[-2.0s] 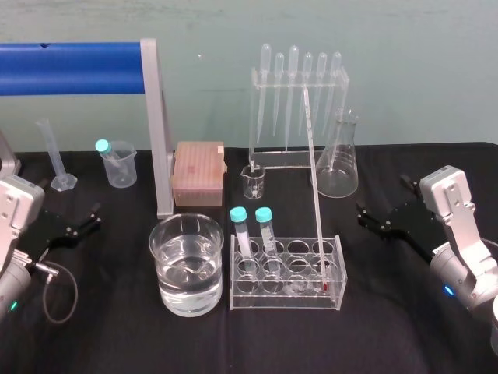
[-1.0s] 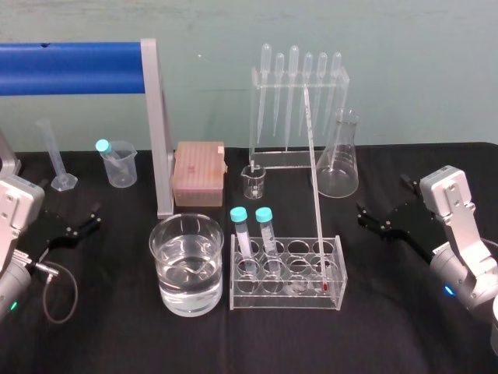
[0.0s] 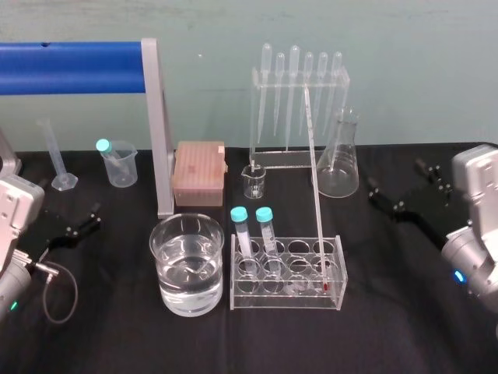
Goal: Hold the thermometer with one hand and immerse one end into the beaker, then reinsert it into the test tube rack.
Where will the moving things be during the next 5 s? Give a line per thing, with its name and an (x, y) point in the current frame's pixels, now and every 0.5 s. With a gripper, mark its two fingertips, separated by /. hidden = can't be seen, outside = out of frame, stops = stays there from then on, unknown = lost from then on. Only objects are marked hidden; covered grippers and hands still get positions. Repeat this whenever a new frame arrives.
robot's right gripper: (369, 180)/(413, 163) (380, 107)/(423, 102) (331, 94)/(366, 92) (300, 115)/(333, 114) (288, 132)/(321, 130) (286, 133)/(319, 129) (286, 132)/(320, 128) (289, 131)/(316, 128) (298, 131)/(309, 129) (304, 131)/(307, 131) (305, 128)/(308, 128)

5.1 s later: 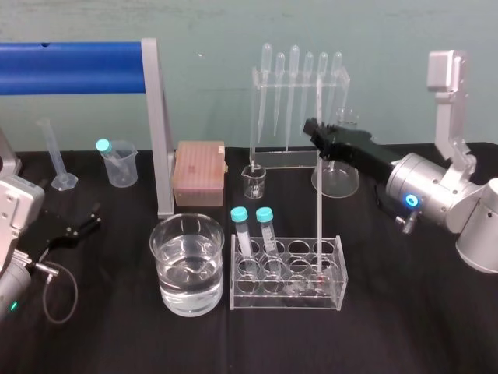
glass thermometer with red bulb: (320, 179) (313, 120) (284, 88) (221, 97) (184, 134) (175, 162) (176, 178) (178, 182) stops
robot's right gripper: (307, 123)/(310, 123) (318, 61)/(321, 61) outside (209, 30)/(211, 28) (162, 85)/(164, 83) (148, 113)/(150, 111) (150, 131)/(151, 129) (152, 136)/(154, 133) stops

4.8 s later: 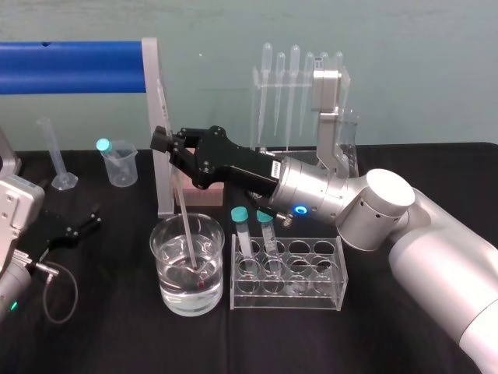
glass thermometer with red bulb: (178, 182) (178, 182) (178, 182) (178, 182) (178, 182) (178, 182) (178, 182) (178, 182) (178, 182) (176, 177) (174, 148)
robot's right gripper: (152, 135)/(154, 132) (152, 135)/(154, 132) (152, 135)/(154, 132) (152, 135)/(154, 132) (152, 135)/(154, 132) (152, 135)/(154, 132) (152, 135)/(154, 132) (152, 135)/(154, 132) (152, 135)/(154, 132) (152, 135)/(154, 132) (145, 111)/(146, 108)

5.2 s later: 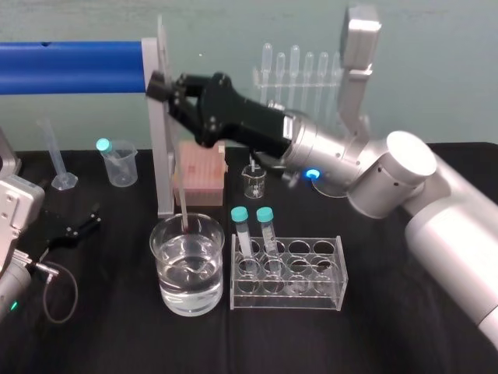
glass thermometer with red bulb: (173, 124) (243, 54) (300, 76) (353, 120) (342, 138) (331, 155) (324, 170) (322, 181) (321, 189) (321, 189) (309, 191)
robot's right gripper: (148, 83)/(149, 79) outside (329, 18)/(332, 15) (346, 69)/(348, 67) (329, 90)/(331, 88) (319, 106)/(321, 104) (310, 123)/(312, 121) (307, 138)/(309, 136) (305, 140)/(307, 138) (306, 140)/(307, 138) (298, 143)/(309, 132)

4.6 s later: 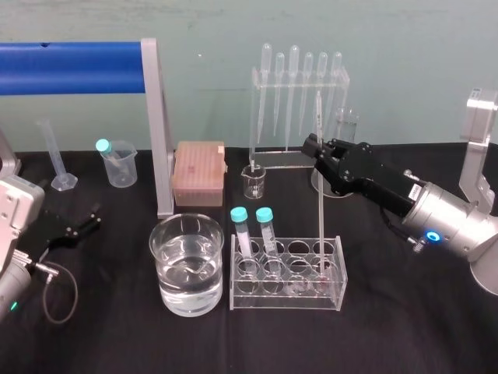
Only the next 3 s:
glass thermometer with red bulb: (321, 189) (306, 191) (298, 192) stops
robot's right gripper: (304, 141)/(307, 138) (296, 144)/(309, 131) (291, 150)/(315, 126) (307, 140)/(337, 119) (348, 165)/(387, 156) (339, 183)/(375, 176) (339, 182)/(375, 176)

